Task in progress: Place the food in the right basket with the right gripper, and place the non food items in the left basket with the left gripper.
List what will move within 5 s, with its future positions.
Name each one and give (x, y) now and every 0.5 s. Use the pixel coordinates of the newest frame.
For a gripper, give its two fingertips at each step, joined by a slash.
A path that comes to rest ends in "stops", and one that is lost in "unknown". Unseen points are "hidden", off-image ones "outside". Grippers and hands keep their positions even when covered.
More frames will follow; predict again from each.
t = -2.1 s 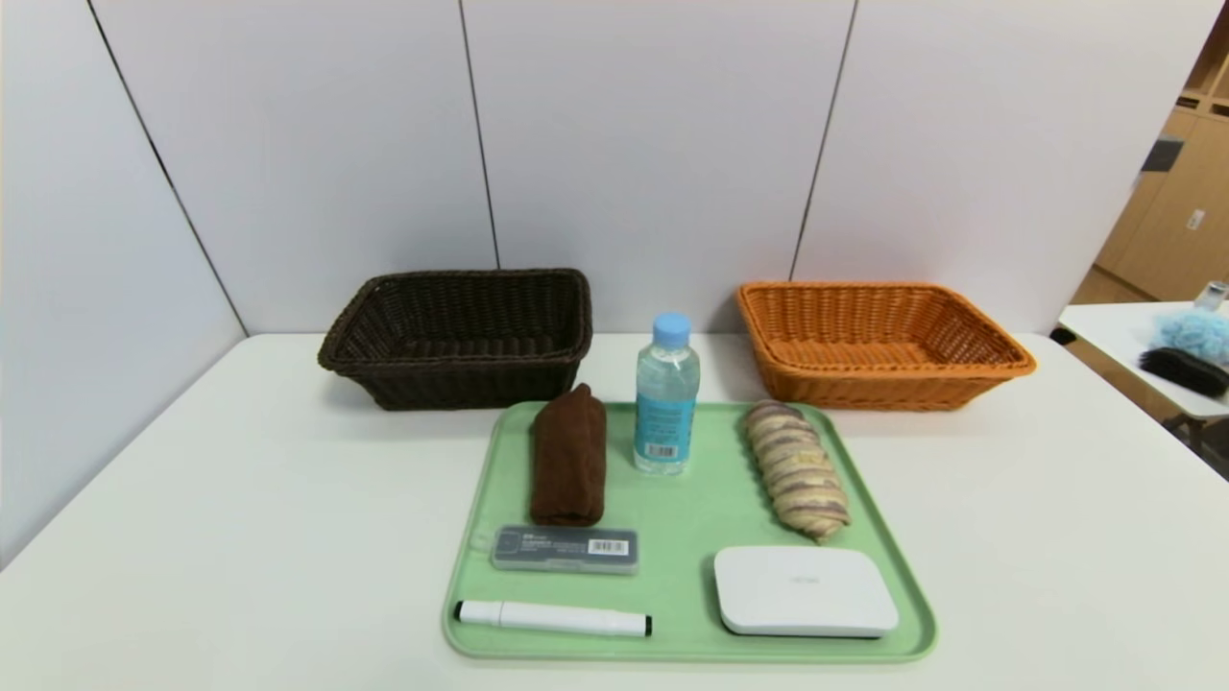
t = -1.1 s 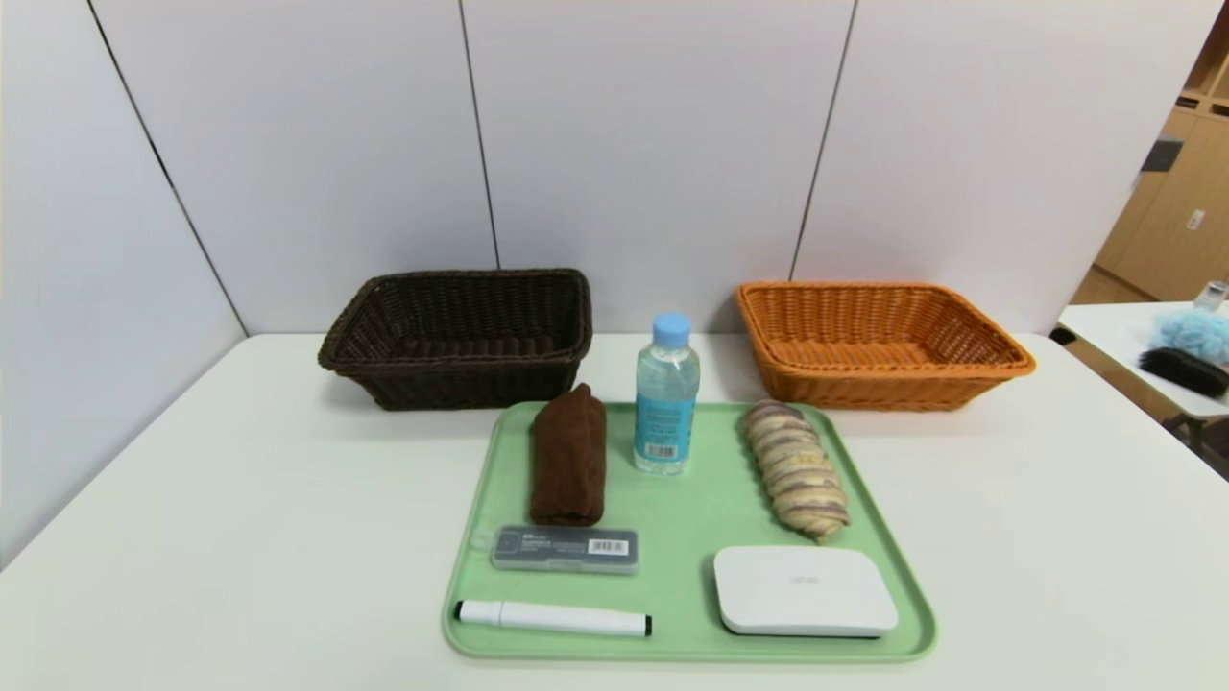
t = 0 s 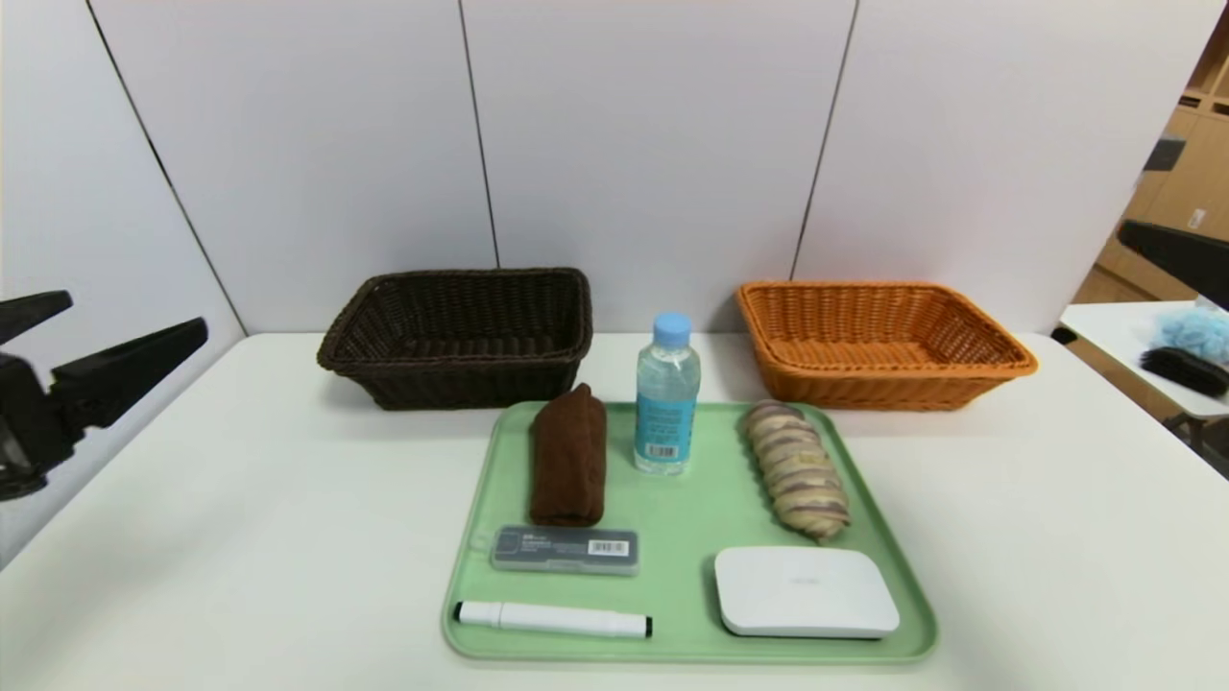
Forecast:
striped bread roll: (797, 470) (797, 470) (797, 470) (797, 470) (797, 470) (797, 470) (798, 470) (801, 470) (789, 397) (890, 223) (924, 239)
robot's left gripper: (41, 319)/(175, 342) (157, 280)/(272, 300) (184, 291)/(293, 311) (197, 302)/(303, 321) (206, 309)/(309, 327) (215, 317)/(316, 334) (216, 305)/(317, 321) (217, 307)/(317, 323) (218, 311)/(318, 326) stops
robot's right gripper: (1160, 244)/outside (977, 216)/(1081, 222) (828, 262)/(923, 267) (790, 358)/(888, 363) (778, 422)/(873, 421) (757, 457)/(845, 454) (750, 459)/(823, 457) (785, 457)/(801, 457) (776, 383)/(784, 382) (877, 206)/(886, 204) (947, 215)/(955, 215)

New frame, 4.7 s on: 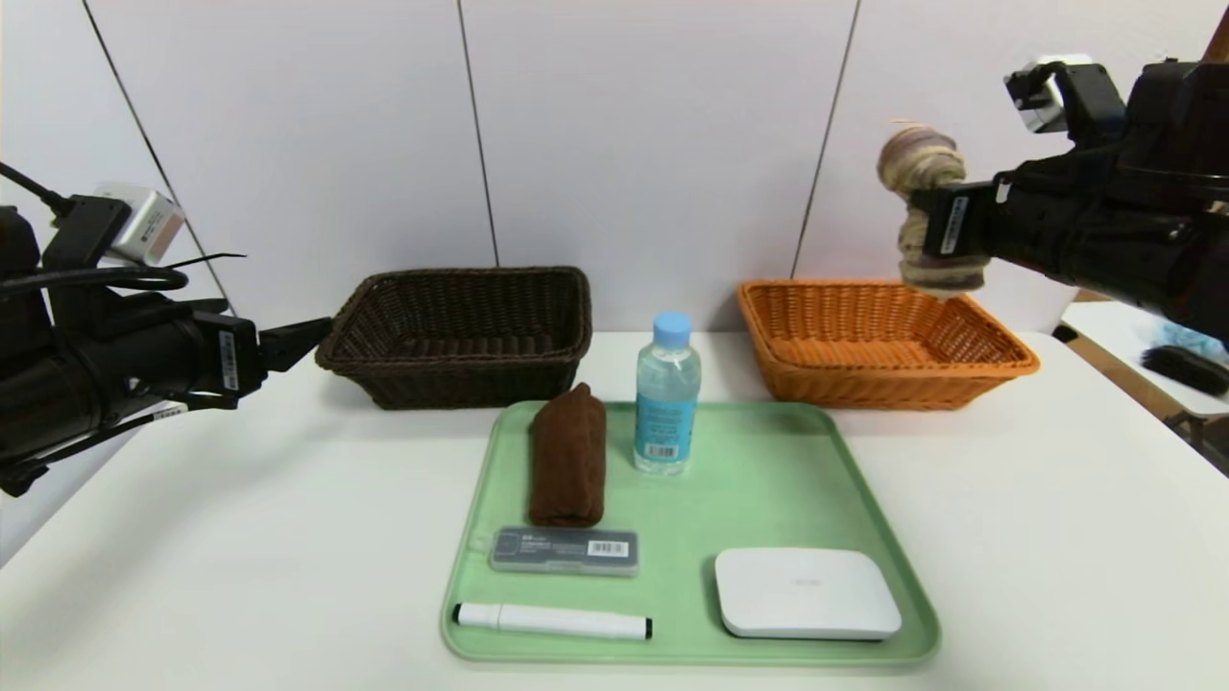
striped bread roll: (931, 211) (920, 252) (910, 289) (904, 300) (876, 315) stops
robot's left gripper: (218, 313)/(318, 328) (214, 320)/(314, 334) (211, 321)/(312, 334) (210, 321)/(310, 334) (210, 324)/(311, 337) (210, 326)/(311, 339) (209, 326)/(310, 339) (208, 330)/(309, 344) (207, 330)/(308, 344) (206, 330)/(307, 344) (194, 324)/(298, 336)
robot's right gripper: (923, 197)/(932, 196) (938, 243)/(946, 242) (913, 280)/(920, 279) (905, 290)/(927, 288) (891, 285)/(949, 282) (897, 269)/(972, 265) (833, 253)/(918, 239) (775, 393)/(846, 330) (848, 525)/(875, 412) (900, 621)/(882, 477) (846, 608)/(830, 478)

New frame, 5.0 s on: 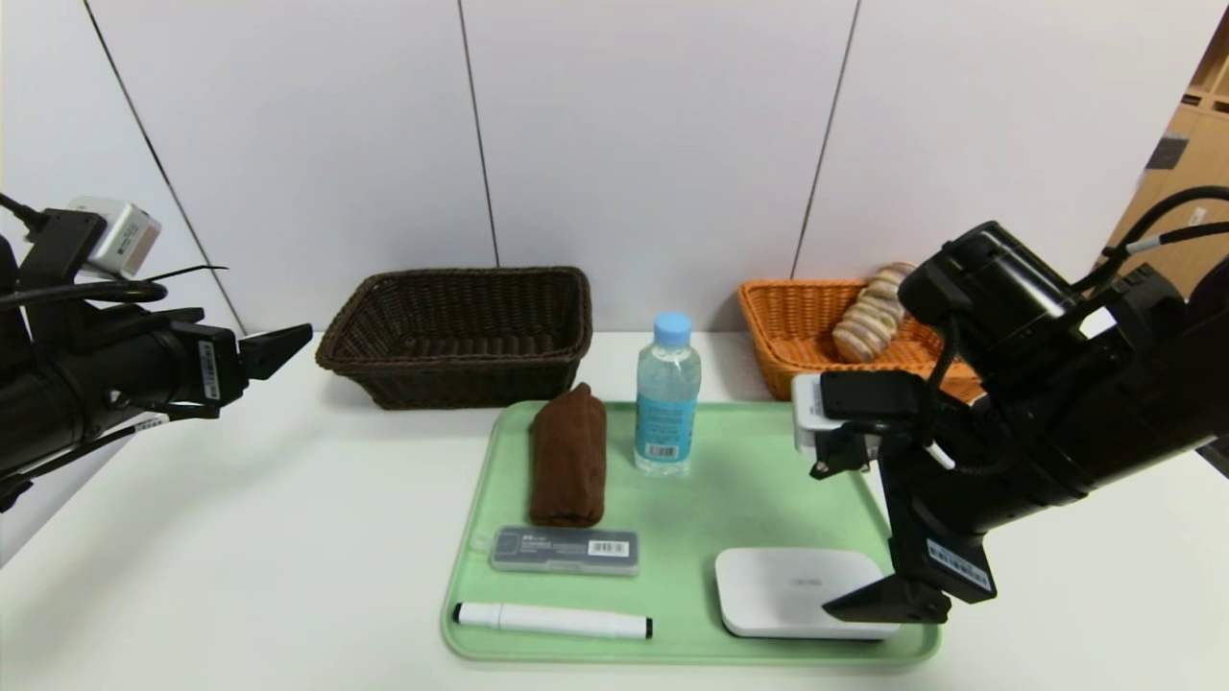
flat white box: (806, 591) (806, 591) (806, 591) (806, 591) (806, 591) (806, 591) (805, 587) (801, 577) (751, 494) (664, 395) (600, 333)
robot's left gripper: (194, 324)/(298, 336) (192, 324)/(296, 336) (187, 310)/(292, 321) (187, 306)/(292, 318) (185, 306)/(291, 318) (185, 306)/(291, 318) (185, 306)/(291, 318) (185, 306)/(291, 318) (176, 303)/(283, 313) stops
robot's right gripper: (846, 608)/(830, 478) (833, 636)/(815, 507) (824, 650)/(808, 524) (811, 657)/(799, 535) (805, 651)/(797, 533) (804, 651)/(797, 534) (800, 624)/(799, 551) (800, 618)/(799, 552) (748, 522)/(760, 465) (647, 425)/(677, 373) (584, 351)/(624, 304)

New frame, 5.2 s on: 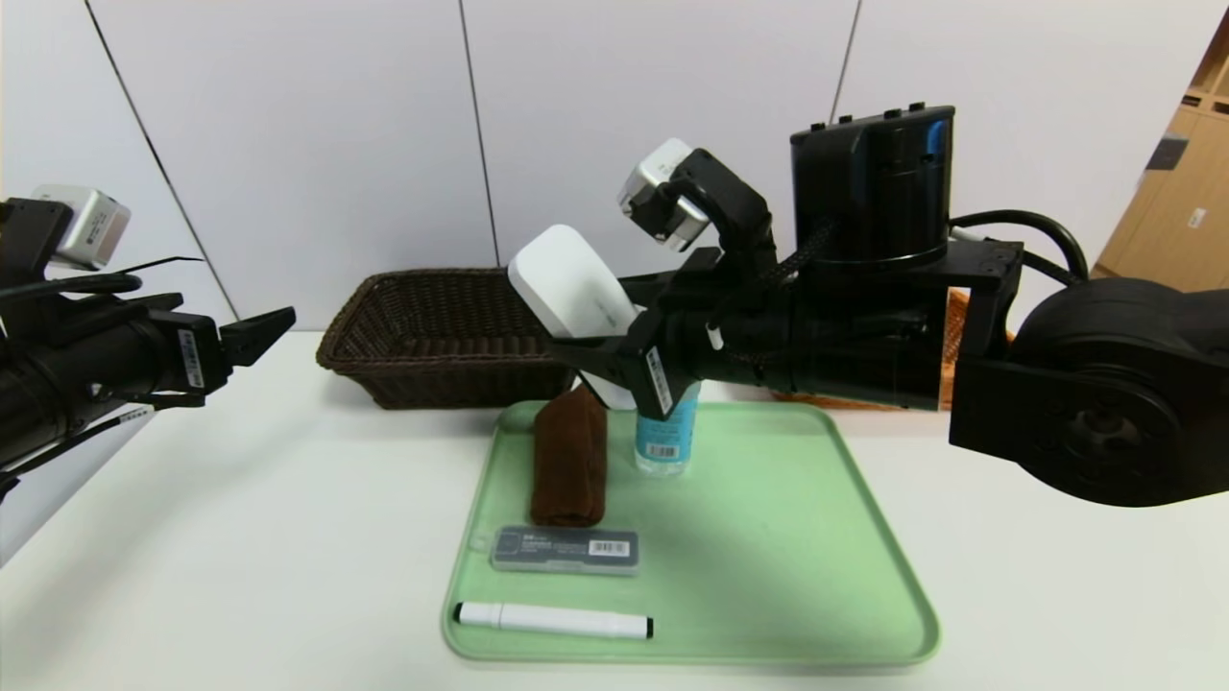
flat white box: (584, 317) (499, 269) (467, 219) (463, 270) (462, 298) (453, 334) (447, 353) stops
robot's left gripper: (173, 309)/(281, 320) (174, 315)/(281, 325) (174, 324)/(281, 335) (175, 329)/(282, 339) (176, 330)/(283, 340) (176, 329)/(283, 339) (176, 329)/(283, 339) (177, 337)/(284, 347) (177, 345)/(283, 355) (178, 348)/(285, 359) (181, 357)/(286, 368)
robot's right gripper: (567, 342)/(608, 295) (478, 297)/(531, 255) (446, 235)/(502, 205) (447, 284)/(495, 254) (451, 303)/(496, 273) (438, 311)/(504, 268) (386, 283)/(474, 229) (432, 108)/(551, 52) (653, 176)/(753, 124) (779, 408)/(841, 350) (734, 422)/(785, 362)

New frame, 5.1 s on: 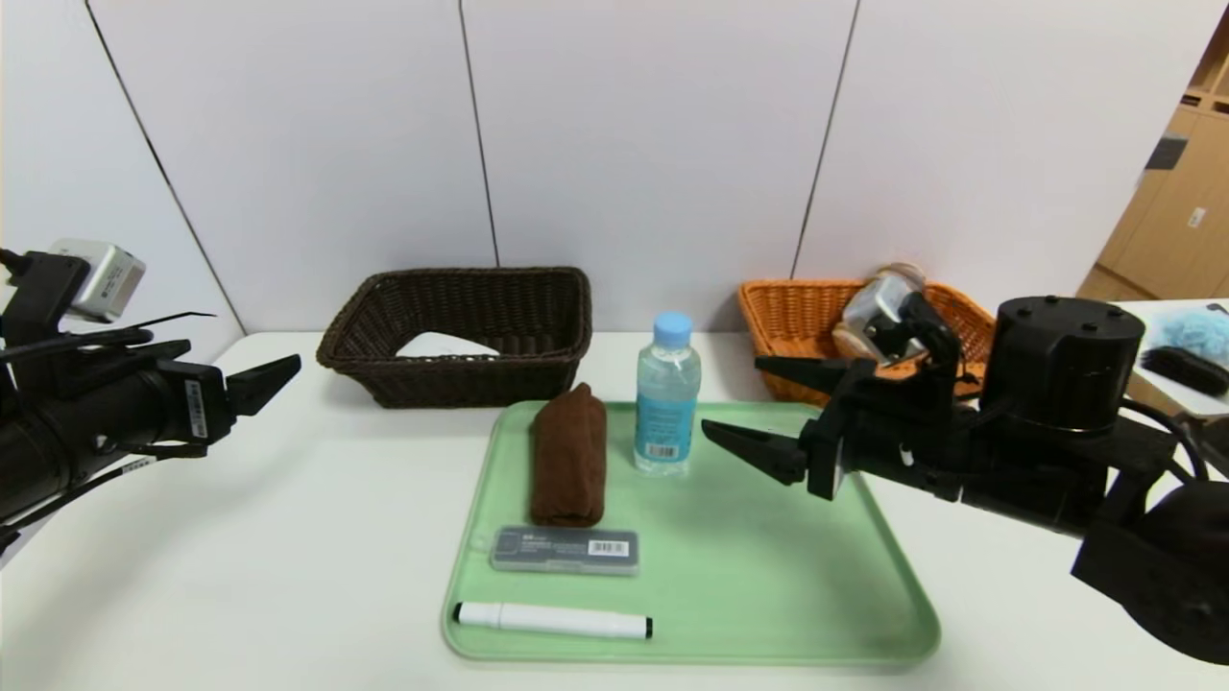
water bottle with blue cap: (666, 399) (666, 399) (667, 399) (669, 396) (686, 374) (747, 303) (808, 232) (868, 193) (870, 237) (849, 270) (838, 281)
robot's right gripper: (718, 428)/(768, 369) (676, 432)/(725, 378) (644, 428)/(692, 380) (632, 421)/(681, 373) (637, 407)/(663, 381) (632, 393)/(658, 369) (708, 267)/(739, 248) (835, 208)/(872, 200) (839, 248)/(876, 242) (817, 282)/(852, 276) (807, 289)/(841, 284)

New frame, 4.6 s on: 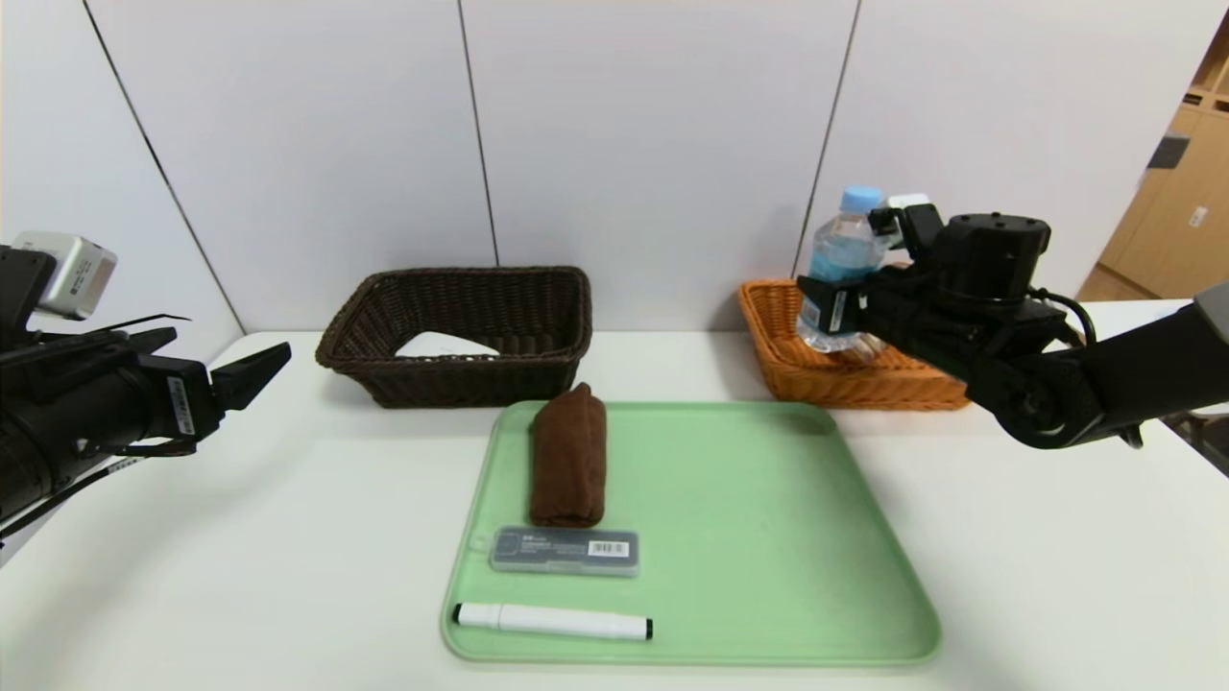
water bottle with blue cap: (843, 273) (836, 283) (833, 288) (822, 288) (792, 302) stops
robot's left gripper: (165, 345)/(275, 356) (164, 344)/(274, 355) (163, 343)/(273, 355) (161, 342)/(272, 354) (159, 341)/(271, 352) (150, 332)/(264, 344) (161, 342)/(272, 353) (318, 381)/(412, 409) (475, 414)/(574, 432) (542, 431)/(631, 443) (538, 449)/(623, 463)
robot's right gripper: (814, 280)/(848, 274) (806, 293)/(840, 287) (807, 290)/(841, 285) (806, 292)/(846, 286) (799, 287)/(859, 277) (817, 272)/(890, 261) (937, 265)/(1036, 255) (1057, 325)/(1182, 317) (1086, 352)/(1216, 339) stops

